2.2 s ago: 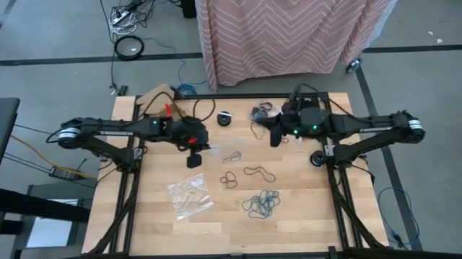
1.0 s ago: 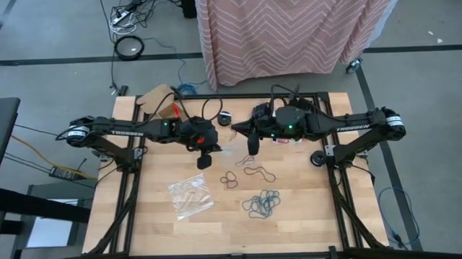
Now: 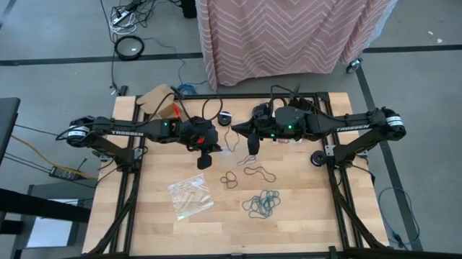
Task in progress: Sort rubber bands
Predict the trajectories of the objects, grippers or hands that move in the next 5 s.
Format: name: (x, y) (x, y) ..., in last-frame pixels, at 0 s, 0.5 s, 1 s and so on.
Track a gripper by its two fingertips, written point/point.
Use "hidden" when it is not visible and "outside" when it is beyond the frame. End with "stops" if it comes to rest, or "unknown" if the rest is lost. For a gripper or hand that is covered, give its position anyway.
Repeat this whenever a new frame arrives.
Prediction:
clear zip bag: (239, 153) (239, 153) (239, 153) (239, 152) (238, 150) (237, 153) (234, 153) (235, 151) (236, 149) (236, 144) (235, 144)
black rubber band: (247, 160) (247, 160) (247, 160) (246, 160) (246, 158) (244, 160) (240, 160) (242, 159) (243, 157) (244, 150) (243, 150)
black rubber band: (232, 139) (235, 138) (235, 140) (236, 136) (236, 128) (235, 134) (235, 138) (235, 133) stops

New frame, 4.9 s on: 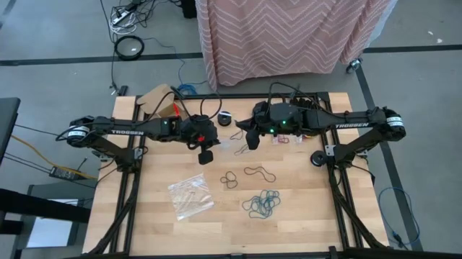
clear zip bag: (235, 144) (235, 143) (239, 141) (240, 137) (241, 137) (242, 137) (240, 138) (233, 134) (208, 116) (211, 128) (219, 137)
black rubber band: (243, 150) (243, 149) (247, 148) (248, 143) (249, 143) (249, 143) (248, 145) (241, 141) (213, 121) (213, 133) (220, 142)
black rubber band: (236, 132) (237, 133) (239, 126) (240, 128) (241, 134) (243, 138) (245, 141) (239, 139) (215, 120) (216, 131) (224, 141)
robot's left gripper: (220, 143)/(220, 143) (220, 142)/(220, 142) (222, 140)/(222, 140) (223, 137)/(223, 137) (225, 135)/(225, 135) (224, 136)/(224, 136) (224, 136)/(224, 136) (223, 137)/(223, 137) (190, 101)/(190, 101) (193, 133)/(193, 133) (204, 136)/(204, 136)
robot's right gripper: (237, 124)/(237, 124) (239, 124)/(239, 124) (239, 110)/(239, 110) (238, 115)/(238, 115) (243, 123)/(243, 123) (243, 113)/(243, 113) (242, 125)/(242, 125) (241, 136)/(243, 131) (251, 156)/(253, 152) (264, 171)/(265, 168) (264, 175)/(265, 172)

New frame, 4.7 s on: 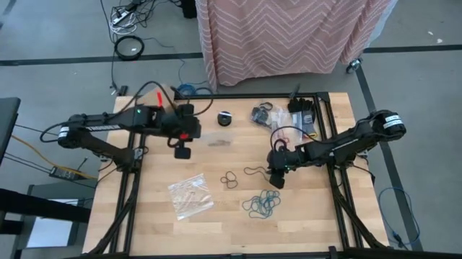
clear zip bag: (217, 139) (220, 136) (222, 134) (225, 132) (230, 134) (235, 136) (239, 137) (243, 138) (246, 138) (245, 135) (228, 129)
black rubber band: (218, 144) (221, 141) (224, 139) (227, 137) (235, 139) (241, 142) (245, 144) (249, 145) (251, 144) (250, 142) (230, 137)
black rubber band: (222, 142) (225, 140) (228, 138) (231, 136) (238, 138) (244, 142) (248, 143) (252, 145) (254, 144) (252, 142) (234, 136)
black rubber band: (260, 173) (257, 173) (254, 169) (250, 149) (246, 132) (249, 123) (248, 122) (248, 121) (249, 121) (245, 129) (231, 129)
robot's left gripper: (199, 134)/(199, 134) (204, 134)/(204, 134) (203, 130)/(203, 130) (206, 129)/(206, 129) (216, 130)/(216, 130) (219, 132)/(219, 132) (223, 134)/(223, 134) (227, 135)/(227, 135) (228, 135)/(228, 135) (230, 127)/(230, 127) (223, 127)/(223, 127)
robot's right gripper: (267, 173)/(268, 169) (259, 176)/(261, 173) (258, 166)/(258, 166) (252, 142)/(252, 142) (250, 122)/(250, 122) (251, 112)/(251, 112) (251, 111)/(251, 111) (248, 110)/(248, 110) (250, 110)/(250, 110) (248, 121)/(248, 121) (246, 132)/(247, 126)

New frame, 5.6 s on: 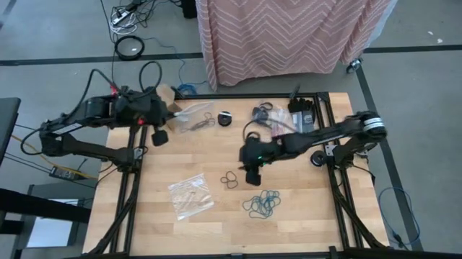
clear zip bag: (195, 117) (193, 122) (205, 128) (227, 133) (241, 133) (243, 131) (241, 129) (238, 128) (237, 126) (237, 124) (239, 121)
black rubber band: (193, 127) (191, 131) (203, 137) (226, 143) (240, 143) (242, 140) (240, 138) (238, 137) (237, 134) (237, 131) (240, 128)
black rubber band: (199, 125) (198, 128) (209, 135) (231, 141) (245, 141) (247, 139) (245, 137) (244, 135) (243, 133) (243, 129) (245, 127)
black rubber band: (209, 119) (206, 124) (217, 129) (239, 135) (252, 137) (252, 136) (250, 134) (249, 132) (248, 130) (248, 127) (249, 125)
black rubber band: (229, 180) (229, 180) (237, 166) (246, 133) (244, 116) (241, 115) (240, 114) (240, 113) (240, 112) (241, 110) (243, 105)
robot's left gripper: (177, 116)/(177, 116) (175, 122)/(175, 122) (182, 125)/(182, 125) (210, 134)/(210, 134) (228, 131)/(228, 131) (229, 129)/(229, 129) (226, 129)/(226, 130) (225, 125)/(225, 125) (226, 124)/(226, 124) (225, 120)/(225, 120) (227, 118)/(227, 118)
robot's right gripper: (239, 168)/(239, 162) (234, 187)/(234, 181) (236, 172)/(236, 172) (250, 124)/(250, 124) (245, 113)/(245, 113) (244, 111)/(244, 111) (242, 110)/(242, 110) (242, 110)/(242, 110) (242, 108)/(242, 108) (242, 108)/(242, 108) (245, 99)/(245, 99)

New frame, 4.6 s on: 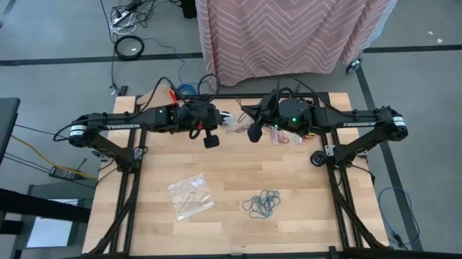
clear zip bag: (237, 123) (239, 121) (238, 120) (237, 125) (235, 131) (234, 136) (233, 142) stops
black rubber band: (237, 130) (240, 128) (240, 127) (236, 132) (232, 138) (230, 143) (231, 149) (230, 151) (230, 150) (227, 148) (227, 148)
black rubber band: (243, 129) (245, 127) (245, 126) (242, 131) (239, 137) (237, 143) (237, 149) (236, 151) (236, 149) (233, 148) (232, 148)
black rubber band: (248, 127) (250, 124) (249, 124) (247, 129) (244, 135) (242, 141) (241, 147) (240, 148) (240, 147) (237, 146) (237, 146)
black rubber band: (241, 110) (244, 104) (247, 112) (244, 120) (241, 128) (238, 136) (237, 143) stops
robot's left gripper: (225, 120)/(225, 120) (227, 118)/(227, 118) (228, 116)/(228, 116) (226, 120)/(226, 120) (218, 126)/(218, 127) (223, 132)/(223, 132) (224, 138)/(224, 138) (226, 138)/(226, 138) (224, 137)/(224, 137) (218, 137)/(218, 137) (210, 134)/(210, 134)
robot's right gripper: (242, 107)/(242, 107) (245, 99)/(245, 99) (247, 106)/(247, 106) (247, 122)/(248, 119) (245, 130)/(247, 122) (229, 138)/(230, 130) (226, 139)/(226, 131) (226, 136)/(226, 135) (226, 136)/(226, 136) (227, 136)/(227, 136) (221, 134)/(221, 133)

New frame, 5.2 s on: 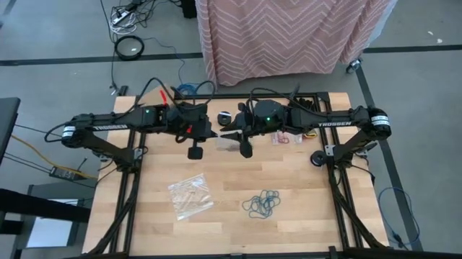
clear zip bag: (231, 142) (230, 143) (230, 144) (224, 141) (230, 144) (232, 144) (232, 144) (222, 143) (209, 142) (212, 140) (219, 137)
black rubber band: (227, 149) (227, 150) (227, 151) (221, 147) (228, 152) (230, 152) (230, 150) (219, 148) (206, 146) (209, 145) (217, 143)
black rubber band: (233, 149) (232, 150) (233, 150) (227, 147) (233, 151) (235, 151) (235, 149) (225, 148) (212, 147) (215, 145) (222, 143)
black rubber band: (238, 147) (237, 148) (238, 148) (233, 145) (239, 150) (240, 150) (240, 148) (230, 148) (218, 147) (222, 145) (229, 142)
black rubber band: (235, 146) (235, 147) (235, 147) (231, 145) (236, 149) (238, 149) (238, 148) (228, 147) (216, 147) (219, 145) (227, 142)
robot's left gripper: (217, 136)/(217, 136) (221, 136)/(221, 136) (220, 137)/(220, 137) (208, 134)/(208, 134) (214, 137)/(214, 137) (218, 137)/(218, 137) (216, 138)/(216, 138) (208, 136)/(208, 136) (194, 133)/(194, 133) (184, 129)/(184, 129) (178, 124)/(179, 132)
robot's right gripper: (221, 137)/(221, 132) (223, 138)/(223, 134) (223, 136)/(223, 135) (224, 136)/(224, 136) (221, 136)/(221, 132) (222, 137)/(222, 133) (222, 136)/(222, 136) (223, 137)/(223, 136) (223, 136)/(223, 136) (223, 136)/(223, 135) (234, 129)/(234, 128)

